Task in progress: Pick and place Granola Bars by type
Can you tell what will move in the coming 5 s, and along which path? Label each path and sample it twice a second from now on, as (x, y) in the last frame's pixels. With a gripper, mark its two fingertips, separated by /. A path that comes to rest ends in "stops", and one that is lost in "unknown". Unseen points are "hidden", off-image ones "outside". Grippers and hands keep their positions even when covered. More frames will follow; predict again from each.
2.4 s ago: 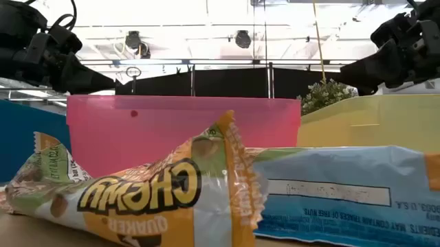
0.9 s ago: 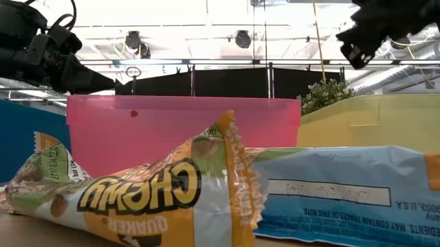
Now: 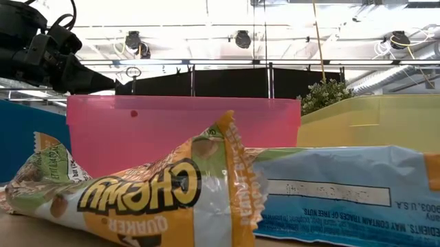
yellow plastic bin: (388, 144) (388, 144) (388, 144) (388, 144) (388, 144) (389, 144) (389, 144) (383, 144) stops
robot's right gripper: outside outside outside outside outside outside outside outside (403, 66)/(403, 66) (375, 126)/(375, 126) (361, 135)/(360, 136)

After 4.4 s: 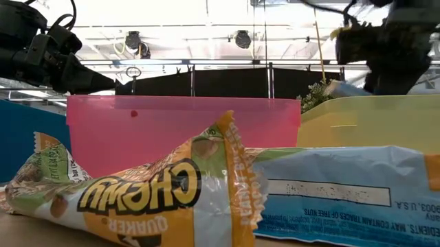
yellow plastic bin: (379, 144) (379, 144) (379, 144) (379, 144) (379, 144) (379, 144) (380, 143) (380, 143) (379, 144) (390, 103) (395, 128)
robot's right gripper: (379, 121)/(379, 121) (361, 135)/(360, 136) (333, 79)/(329, 97) outside outside outside outside outside outside outside outside

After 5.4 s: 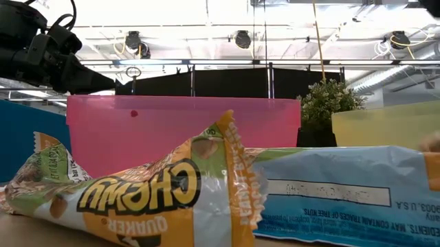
yellow plastic bin: (399, 148) (399, 148) (399, 148) (399, 148) (399, 148) (399, 148) (390, 150) (387, 151) (389, 152) (387, 151) (378, 147)
robot's right gripper: outside outside outside outside outside outside (429, 181)/(429, 181) (419, 182)/(419, 182) outside outside outside

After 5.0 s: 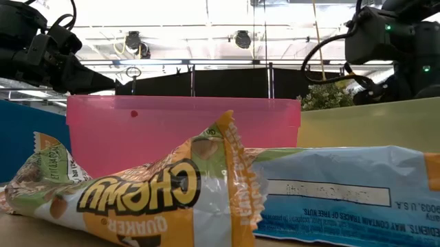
yellow plastic bin: (378, 147) (389, 144) stops
robot's right gripper: outside (419, 153)/(417, 154) (343, 9)/(336, 20) outside outside outside/(433, 151) outside/(419, 184) outside/(435, 187) outside outside/(406, 132) outside/(355, 21)

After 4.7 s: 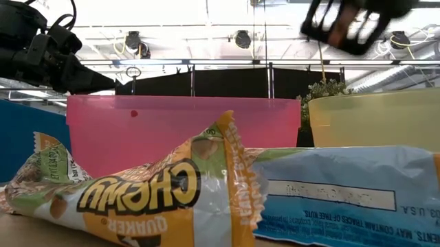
yellow plastic bin: (387, 141) (392, 143) (397, 145) (401, 147) (390, 150) (390, 150) (390, 150) (385, 148) stops
robot's left gripper: (116, 85)/(114, 83) (116, 85)/(114, 83) (116, 85)/(114, 83) (116, 85)/(114, 83) (116, 85)/(114, 83) (116, 85)/(114, 83) (116, 85)/(114, 83) (116, 85)/(114, 83) (117, 81)/(115, 79) (119, 61)/(117, 57) (122, 21)/(117, 14)
robot's right gripper: outside (387, 100)/(379, 106) outside outside (380, 142)/(380, 142) (339, 137)/(339, 137) (330, 157)/(330, 157) (332, 140)/(332, 140) (346, 48)/(346, 48) (353, 68)/(353, 68) (356, 68)/(356, 68)

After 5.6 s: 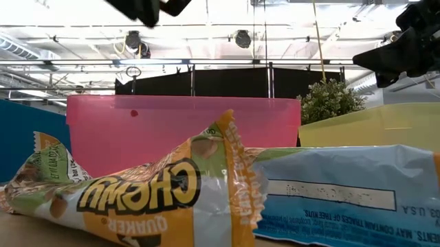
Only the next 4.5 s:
orange and green Chewy granola bar: (141, 192) (141, 192) (148, 195) (146, 195) (146, 194) (143, 198) hidden hidden hidden (362, 21)
robot's left gripper: (152, 24)/(137, 18) (122, 69)/(86, 61) (165, 107)/(62, 89) (177, 177)/(82, 181) (194, 162)/(137, 164) (177, 186)/(111, 186) (159, 227)/(149, 228) (153, 89)/(152, 89) outside outside

